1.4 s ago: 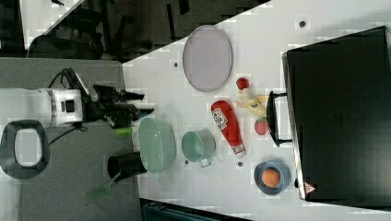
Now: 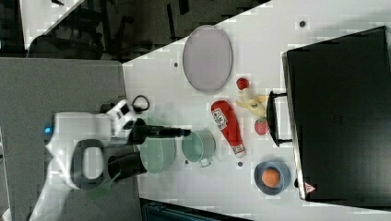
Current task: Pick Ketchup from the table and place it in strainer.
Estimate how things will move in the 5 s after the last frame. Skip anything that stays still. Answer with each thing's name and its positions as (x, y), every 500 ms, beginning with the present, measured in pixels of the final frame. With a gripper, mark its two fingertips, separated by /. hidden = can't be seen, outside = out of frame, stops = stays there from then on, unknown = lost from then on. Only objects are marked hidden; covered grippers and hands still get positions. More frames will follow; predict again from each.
red ketchup bottle: (228, 126) (228, 126) (228, 126) (225, 126) (220, 126) (216, 126) (187, 127) (161, 131) (148, 139) (135, 146) (137, 147)
black robot gripper: (190, 132)/(184, 132) (206, 123)/(199, 123) (226, 125)/(219, 124) (232, 126)/(225, 125) (228, 124)/(220, 123) (224, 123)/(216, 122) (194, 123)/(186, 123) (167, 128)/(159, 128) (154, 136)/(148, 137) (142, 145)/(136, 146) (145, 147)/(139, 148)

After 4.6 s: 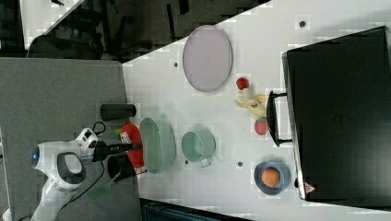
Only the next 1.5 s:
red ketchup bottle: (133, 147) (138, 147) (145, 147) (153, 145)

